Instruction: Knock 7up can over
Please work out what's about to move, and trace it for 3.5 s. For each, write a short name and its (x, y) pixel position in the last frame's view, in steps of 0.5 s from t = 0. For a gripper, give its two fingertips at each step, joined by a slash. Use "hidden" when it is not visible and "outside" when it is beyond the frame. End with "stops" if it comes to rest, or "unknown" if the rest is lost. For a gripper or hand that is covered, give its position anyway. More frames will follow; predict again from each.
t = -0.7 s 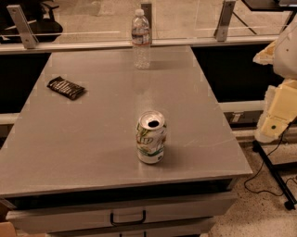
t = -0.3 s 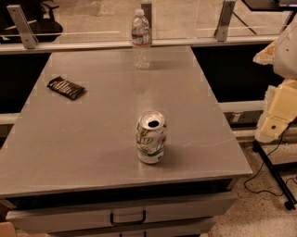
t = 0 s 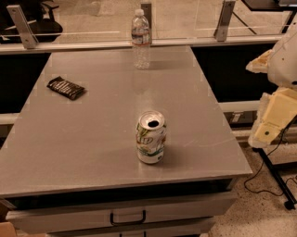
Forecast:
white and green 7up can: (151, 137) (151, 137) (151, 137) (151, 137) (145, 134) (112, 125) (100, 122) (98, 122)
robot gripper: (255, 144)/(247, 68) (221, 159)/(217, 89) (193, 165)/(191, 100) (168, 168)/(168, 107) (142, 159)/(146, 103) (114, 131)/(123, 78) (118, 114)/(128, 62) (131, 107)/(141, 54)

